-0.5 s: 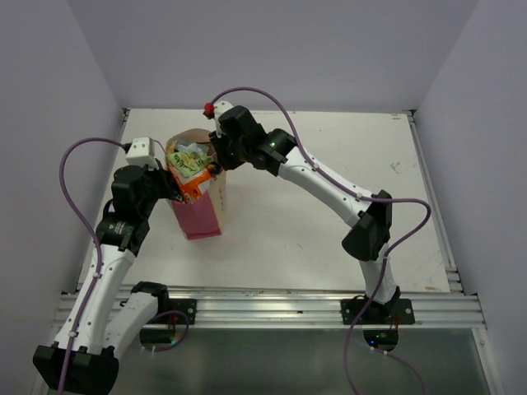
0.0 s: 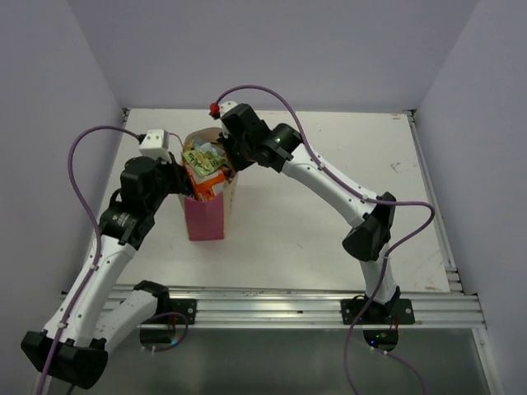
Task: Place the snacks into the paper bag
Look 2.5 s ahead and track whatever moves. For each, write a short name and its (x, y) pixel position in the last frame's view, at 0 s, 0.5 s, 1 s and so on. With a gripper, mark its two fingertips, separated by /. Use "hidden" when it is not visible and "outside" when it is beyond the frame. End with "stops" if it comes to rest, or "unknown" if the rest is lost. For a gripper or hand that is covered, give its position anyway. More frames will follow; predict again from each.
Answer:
pink and brown paper bag of snacks: (208, 186) (254, 191) (267, 203) (272, 205) stops
robot's left gripper: (185, 168)/(185, 168) (229, 177)/(229, 177) (248, 185)/(248, 185) (253, 179)/(267, 184) (235, 163)/(257, 168) (100, 162)/(133, 146)
robot's right gripper: (233, 161)/(233, 161) (271, 160)/(271, 160) (286, 181)/(286, 181) (281, 176)/(295, 169) (293, 157)/(317, 149) (358, 172)/(387, 173)

